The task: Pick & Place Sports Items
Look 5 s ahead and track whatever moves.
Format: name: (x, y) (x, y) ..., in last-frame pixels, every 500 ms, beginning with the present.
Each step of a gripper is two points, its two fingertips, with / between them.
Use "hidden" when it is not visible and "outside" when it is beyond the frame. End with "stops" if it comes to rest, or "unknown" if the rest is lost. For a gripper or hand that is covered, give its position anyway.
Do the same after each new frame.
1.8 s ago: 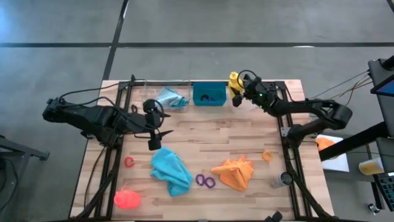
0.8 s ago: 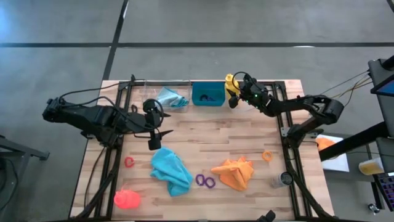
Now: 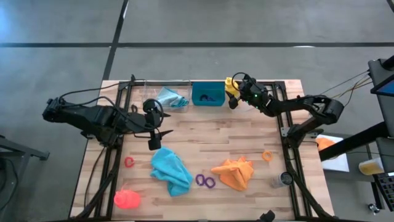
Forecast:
robot's right gripper: (225, 91)/(235, 82) (226, 93)/(235, 84) (226, 94)/(235, 84) (225, 97)/(231, 85) (222, 97)/(227, 84) (220, 98)/(224, 86) (223, 96)/(227, 84) (223, 97)/(227, 84) (223, 98)/(227, 86) (223, 96)/(226, 87) (223, 94)/(225, 87)

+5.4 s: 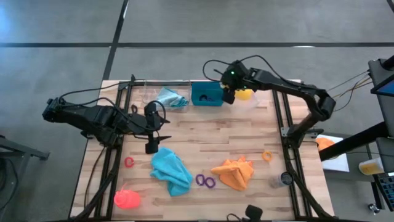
yellow squeeze bottle: (239, 92) (235, 90) (233, 91) (233, 89) (233, 87) stops
robot's left gripper: (170, 122)/(171, 136) (170, 122)/(171, 136) (172, 123)/(173, 137) (172, 123)/(173, 137) (172, 123)/(172, 137) (172, 123)/(172, 137) (171, 124)/(172, 137) (171, 124)/(172, 137) (171, 124)/(172, 138) (174, 126)/(176, 139) (178, 129)/(180, 142)
robot's right gripper: (223, 89)/(226, 82) (229, 87)/(233, 81) (229, 86)/(234, 81) (227, 79)/(233, 75) (227, 78)/(233, 75) (225, 80)/(236, 74) (227, 79)/(239, 73) (234, 82)/(246, 73) (235, 125)/(235, 108) (241, 163)/(236, 146) (240, 178)/(238, 162)

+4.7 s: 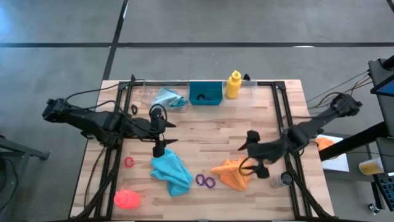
orange cloth: (235, 173) (235, 173) (235, 173) (233, 168) (229, 151) (219, 142) (209, 133) (199, 126) stops
robot's left gripper: (176, 126)/(178, 140) (179, 129)/(180, 142) (179, 137)/(179, 150) (179, 141)/(179, 153) (182, 140)/(181, 153) (185, 137)/(183, 151) (184, 140)/(182, 154) (189, 132)/(191, 145) (193, 126)/(198, 138) (195, 123)/(200, 134) (199, 127)/(202, 139)
robot's right gripper: (242, 169)/(238, 152) (239, 176)/(238, 164) (237, 172)/(237, 168) (239, 166)/(239, 166) (237, 148)/(237, 148) (227, 136)/(227, 136) (208, 133)/(208, 133) (202, 119)/(202, 119) stops

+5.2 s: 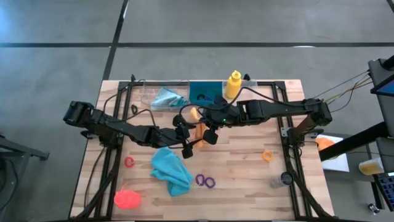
orange cloth: (198, 128) (198, 129) (197, 131) (193, 134) (186, 136) (180, 143) (182, 152) (181, 141) (176, 116) (179, 104) (182, 91)
robot's left gripper: (198, 127)/(202, 140) (198, 128)/(202, 139) (200, 134)/(200, 135) (190, 136)/(190, 136) (179, 134)/(179, 134) (170, 132)/(170, 132) (179, 149)/(179, 150) (179, 136)/(179, 136) (169, 108)/(169, 108) (174, 84)/(174, 84) (176, 81)/(176, 81)
robot's right gripper: (200, 120)/(200, 120) (200, 120)/(200, 120) (200, 121)/(200, 121) (200, 128)/(200, 127) (200, 138)/(201, 127) (201, 144)/(201, 131) (197, 148)/(196, 135) (198, 151)/(196, 138) (201, 153)/(199, 141) (205, 156)/(203, 144) (205, 156)/(203, 144)

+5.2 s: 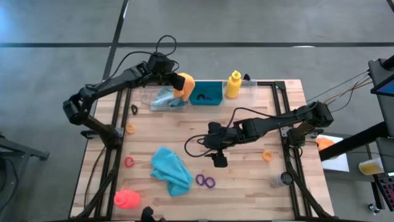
orange cloth: (183, 86) (177, 90) (171, 88) (164, 86) (162, 88) (161, 90) (159, 93) (163, 92) (167, 91) (171, 91) (172, 91)
robot's left gripper: (181, 79)/(181, 79) (171, 87)/(171, 87) (162, 81)/(162, 81) (157, 80)/(157, 80) (148, 77)/(148, 77) (146, 74)/(146, 74) (155, 81)/(155, 81) (166, 89)/(166, 89) (173, 91)/(173, 94) (177, 93)/(179, 101) (177, 88)/(179, 97)

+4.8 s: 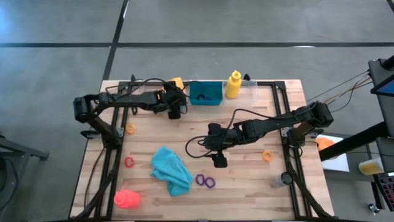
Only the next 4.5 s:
robot's left gripper: (178, 93)/(179, 102) (172, 83)/(175, 93) (171, 98)/(173, 108) (173, 120)/(174, 129) (178, 130)/(179, 138) stops
robot's right gripper: (205, 156)/(203, 144) (205, 156)/(203, 145) (222, 184)/(215, 174) (214, 187)/(212, 174) (218, 193)/(216, 180) (217, 190)/(215, 177) (219, 189)/(217, 176) (214, 194)/(211, 181) (213, 190)/(211, 178) (210, 188)/(209, 176)

